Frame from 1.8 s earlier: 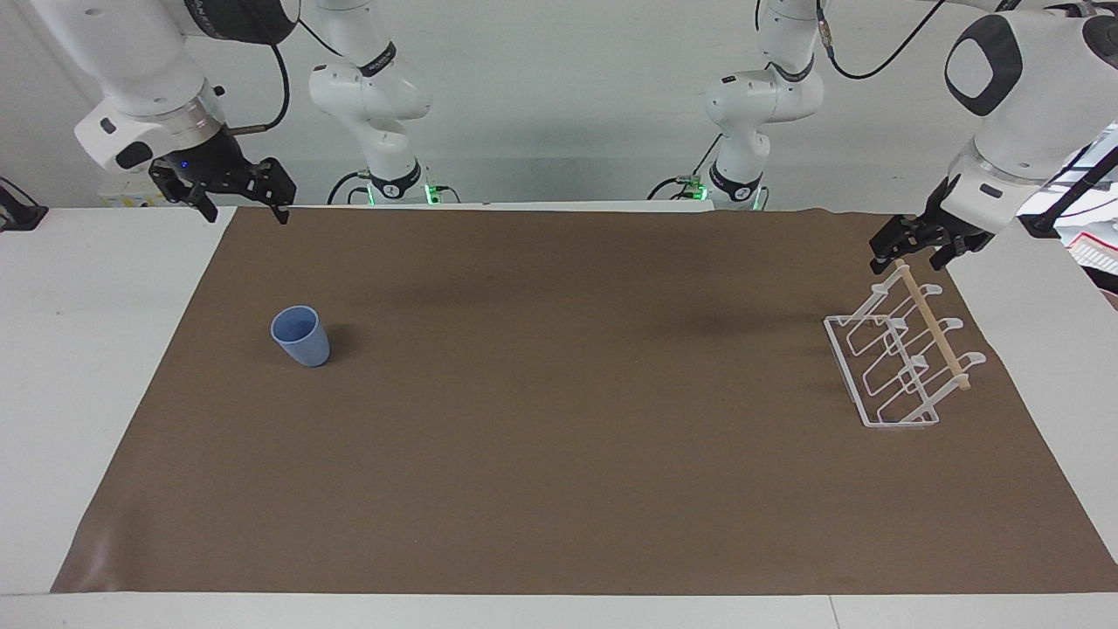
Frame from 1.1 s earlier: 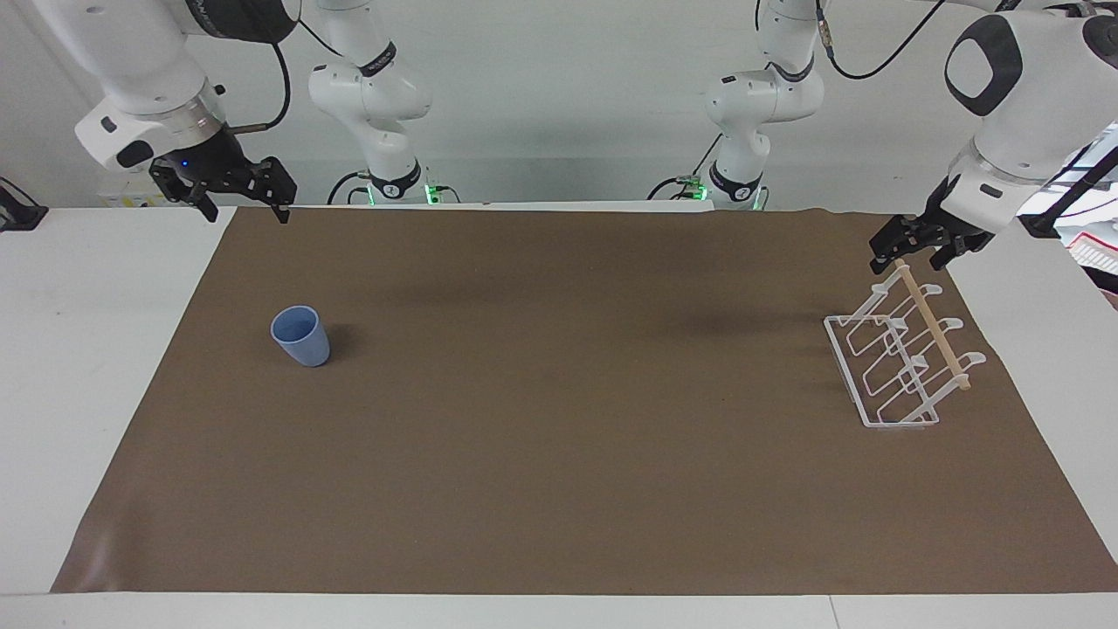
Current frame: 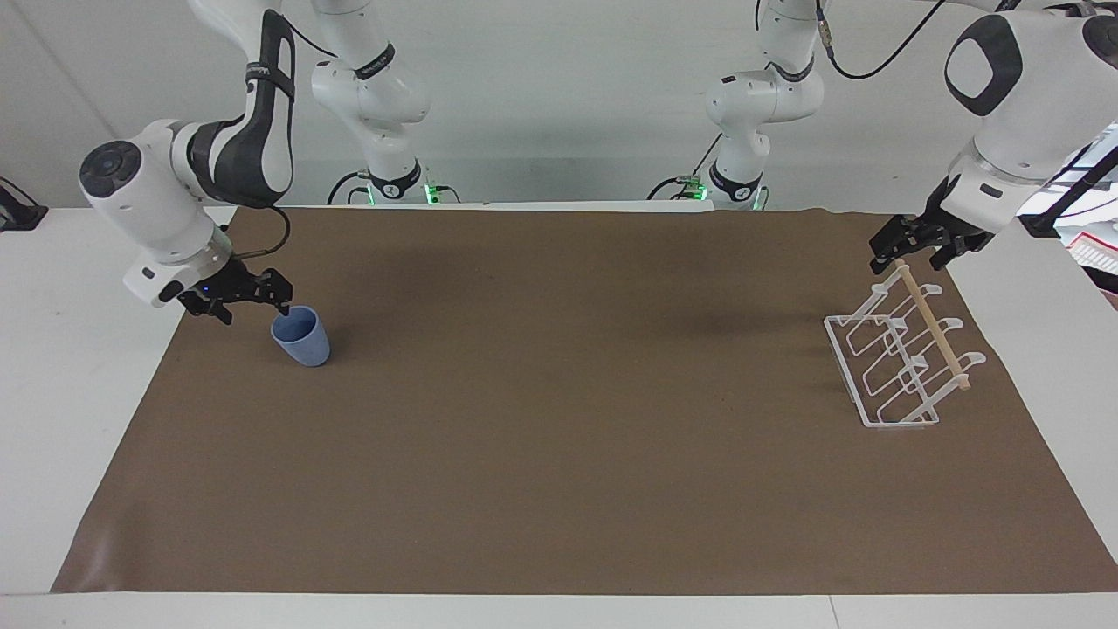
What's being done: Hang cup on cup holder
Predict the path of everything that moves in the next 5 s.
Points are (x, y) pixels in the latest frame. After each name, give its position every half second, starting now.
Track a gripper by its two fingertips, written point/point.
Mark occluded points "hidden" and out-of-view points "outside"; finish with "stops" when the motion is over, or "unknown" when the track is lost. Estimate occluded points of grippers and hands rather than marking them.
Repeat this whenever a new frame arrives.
blue cup: (300, 335) (300, 335) (300, 335) (300, 335) (300, 334) (328, 309) (433, 279) (552, 261) (606, 252) (641, 241) (641, 243)
robot's left gripper: (879, 268)/(936, 264) (879, 268)/(936, 264) (879, 268)/(936, 264) (879, 268)/(936, 264) (879, 268)/(936, 264) (879, 268)/(936, 264) (878, 267)/(934, 263) (883, 263)/(938, 258) (847, 269)/(890, 254) (767, 278)/(777, 239) (704, 261)/(700, 213)
robot's right gripper: (232, 321)/(285, 312) (239, 334)/(288, 325) (248, 337)/(292, 330) (258, 338)/(295, 332) (278, 337)/(281, 336) (291, 317)/(293, 317) (417, 287)/(419, 286) (530, 270)/(532, 269) (586, 260)/(588, 259) (618, 249)/(620, 248) (618, 250)/(620, 248)

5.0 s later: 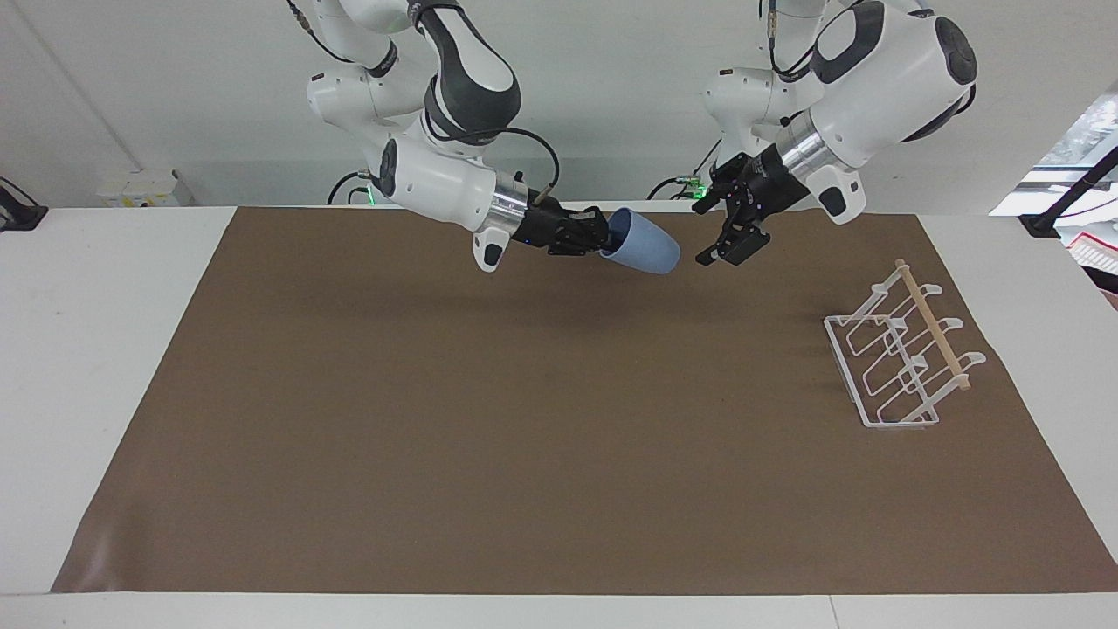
blue cup: (641, 243) (639, 243) (635, 245) (633, 246) (630, 246) (686, 256) (805, 267) (917, 281) (946, 306) (958, 325) (934, 326)
robot's left gripper: (704, 261)/(700, 213) (654, 260)/(648, 215) (639, 264)/(635, 228) (636, 265)/(633, 231) (629, 264)/(627, 229) (674, 274)/(676, 241) (814, 271)/(813, 233) (906, 304)/(905, 260) (958, 345)/(956, 295) (959, 350)/(954, 301) (933, 351)/(928, 304)
robot's right gripper: (618, 250)/(620, 248) (618, 250)/(620, 249) (615, 252)/(617, 251) (612, 254)/(615, 253) (593, 260)/(619, 246) (475, 284)/(515, 267) (330, 287)/(386, 284) (237, 223)/(303, 226) (234, 237)/(301, 237) (238, 234)/(304, 234) (224, 232)/(290, 234)

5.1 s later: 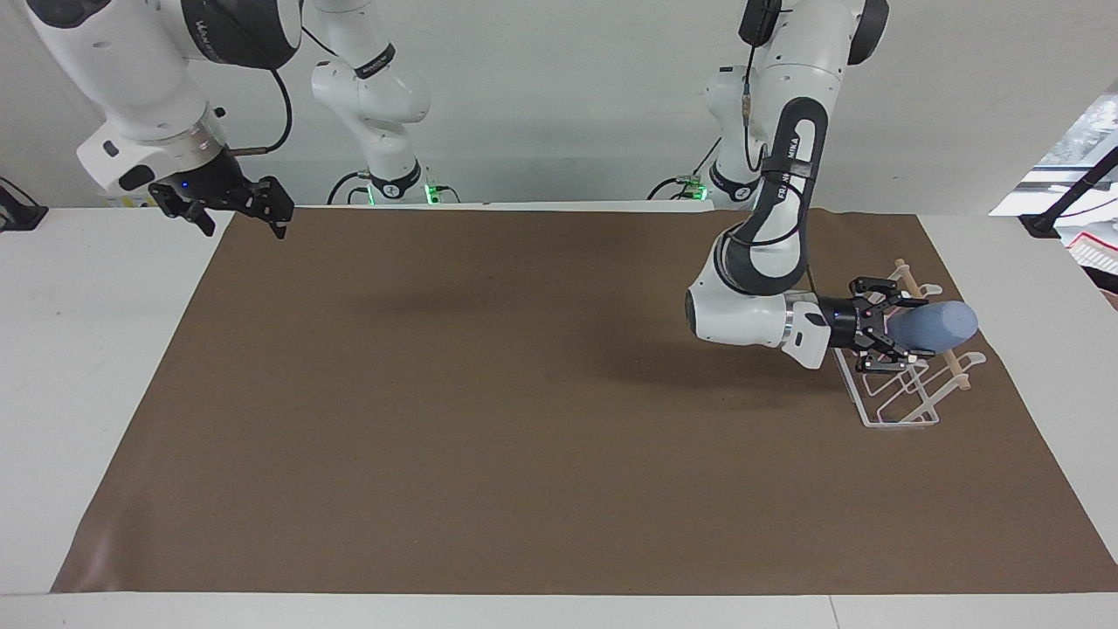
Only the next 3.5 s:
blue cup: (931, 327) (933, 336) (931, 345) (920, 365) (898, 377) stops
robot's left gripper: (933, 352)/(928, 305) (936, 359)/(929, 314) (933, 368)/(927, 324) (924, 387)/(917, 342) (922, 378)/(909, 324) (911, 296)/(916, 239) (866, 295)/(909, 259) (856, 273)/(910, 264)

